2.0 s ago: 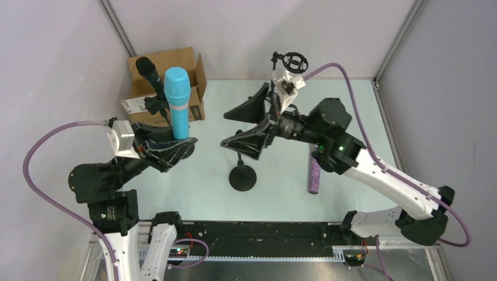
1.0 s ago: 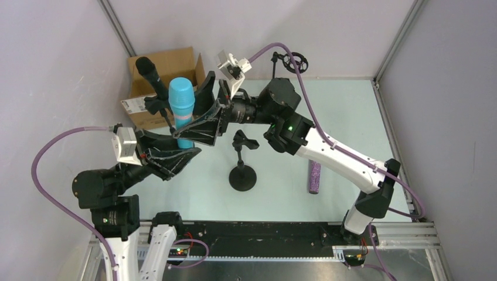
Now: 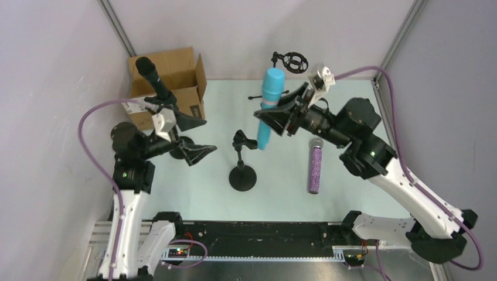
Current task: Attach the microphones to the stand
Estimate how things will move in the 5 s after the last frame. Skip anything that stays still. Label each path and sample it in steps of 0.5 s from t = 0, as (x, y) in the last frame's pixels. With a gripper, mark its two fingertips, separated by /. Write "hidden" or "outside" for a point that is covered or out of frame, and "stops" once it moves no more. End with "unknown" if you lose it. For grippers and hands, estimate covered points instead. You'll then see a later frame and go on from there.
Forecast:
blue microphone: (269, 106) (277, 126) (277, 132) (278, 126) (278, 120) (278, 118) (275, 123) (270, 126) stops
robot's left gripper: (207, 122)/(217, 146) (232, 120)/(233, 144) (246, 123)/(241, 146) (244, 127)/(241, 152) (244, 135)/(243, 144) (243, 140)/(243, 143) (242, 137)/(242, 140) (240, 137)/(240, 140) (239, 135)/(240, 143) (239, 135)/(240, 143) (237, 129)/(241, 156)
robot's right gripper: (254, 111)/(259, 103) (270, 127)/(276, 122) (266, 132)/(272, 128) (267, 125)/(273, 121) (267, 119)/(273, 116) (262, 122)/(269, 117) (263, 122)/(271, 119) (254, 125)/(263, 122) stops

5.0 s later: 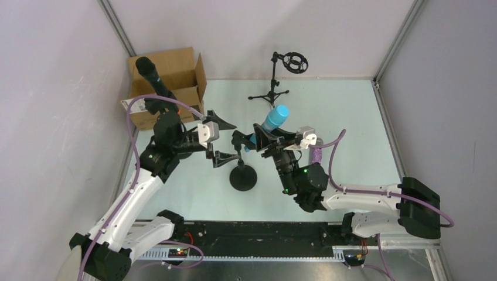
blue microphone: (268, 127) (270, 129) (270, 128) (270, 128) (270, 128) (270, 128) (259, 124) (247, 99) (240, 85) stops
black round-base microphone stand: (243, 164) (243, 164) (243, 164) (243, 164) (243, 164) (243, 164) (236, 159) (228, 137) (223, 123) stops
robot's left gripper: (237, 129)/(241, 155) (237, 136)/(241, 162) (233, 134)/(239, 160) (227, 130)/(235, 156) (218, 123)/(229, 151) (216, 123)/(228, 150) (213, 122)/(226, 149) (208, 119)/(223, 146) stops
robot's right gripper: (256, 123)/(265, 121) (253, 123)/(269, 120) (252, 132)/(274, 125) (253, 169)/(271, 154) (241, 180)/(256, 167) (236, 165)/(241, 160) (230, 158)/(234, 155) (220, 129)/(225, 126) (216, 124)/(221, 121) (213, 130)/(224, 123) (212, 134)/(230, 122)

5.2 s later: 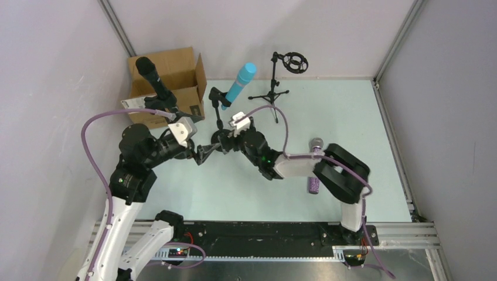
black tripod stand with ring mount: (280, 80) (280, 80) (280, 80) (280, 80) (280, 80) (280, 81) (280, 100) (274, 129) (263, 149) (261, 158) (266, 158)
robot's left gripper: (205, 118)/(221, 142) (201, 115)/(219, 135) (198, 116)/(217, 136) (198, 116)/(217, 136) (198, 116)/(217, 136) (194, 117)/(214, 137) (194, 119)/(213, 140) (193, 121)/(213, 141) (195, 121)/(214, 142) stops
robot's right gripper: (219, 137)/(238, 125) (269, 122)/(289, 120) (296, 72)/(305, 83) (296, 56)/(299, 69) (294, 51)/(296, 63) (295, 54)/(295, 61) (289, 74)/(290, 81) (285, 103)/(285, 110) (271, 124)/(271, 131) (275, 136)/(275, 145) (292, 136)/(297, 150)

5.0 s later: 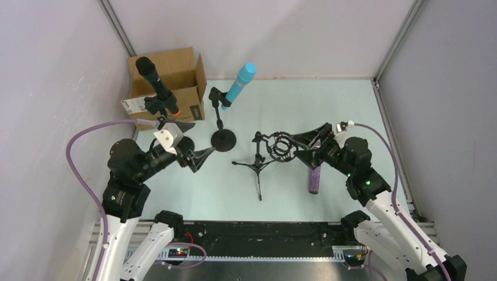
purple glitter microphone: (315, 165) (315, 165) (315, 165) (315, 165) (314, 165) (316, 136) (323, 120) (314, 116) (298, 115) (289, 117) (297, 118)
robot's left gripper: (197, 124)/(215, 146) (193, 123)/(213, 142) (189, 129)/(210, 143) (188, 132)/(209, 143) (186, 132)/(208, 143) (186, 138)/(207, 148) (180, 137)/(203, 146) stops
robot's right gripper: (289, 137)/(294, 151) (312, 139)/(329, 153) (314, 148)/(335, 156) (310, 155)/(329, 161) (311, 156)/(319, 158) (312, 126)/(322, 129) (320, 109)/(331, 107) (289, 106)/(301, 98) (280, 107)/(292, 100) (279, 112)/(291, 104) (287, 112)/(300, 105)

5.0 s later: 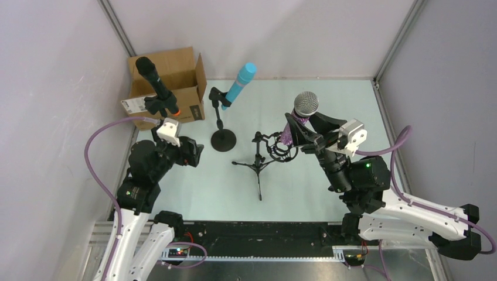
purple glitter microphone: (297, 118) (292, 123) (293, 120) (289, 118) (285, 116) (288, 119) (290, 125) (295, 129) (295, 133) (288, 140) (287, 140)
robot's right gripper: (288, 112)/(301, 104) (283, 116)/(296, 110) (285, 112)/(297, 106) (279, 108)/(292, 102) (275, 105)/(287, 99) (279, 108)/(291, 103) (283, 117)/(296, 113) (287, 120)/(300, 117) (289, 124)/(301, 122) (282, 129)/(309, 121) (297, 125)/(324, 114)

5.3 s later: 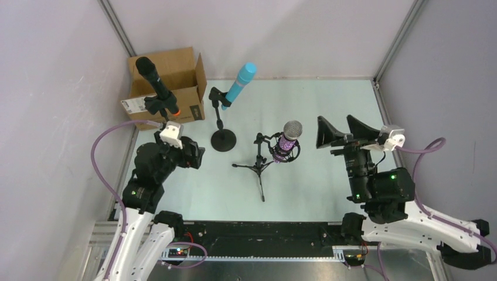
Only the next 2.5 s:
robot's left gripper: (181, 142)/(204, 148) (174, 151)/(197, 155) (170, 149)/(191, 150) (167, 142)/(188, 142) (166, 140)/(187, 140) (166, 134)/(187, 133)
robot's right gripper: (318, 116)/(346, 114) (344, 126)/(367, 138) (347, 146)/(368, 157) (343, 138)/(364, 147) (335, 139)/(357, 145) (339, 134)/(360, 140)

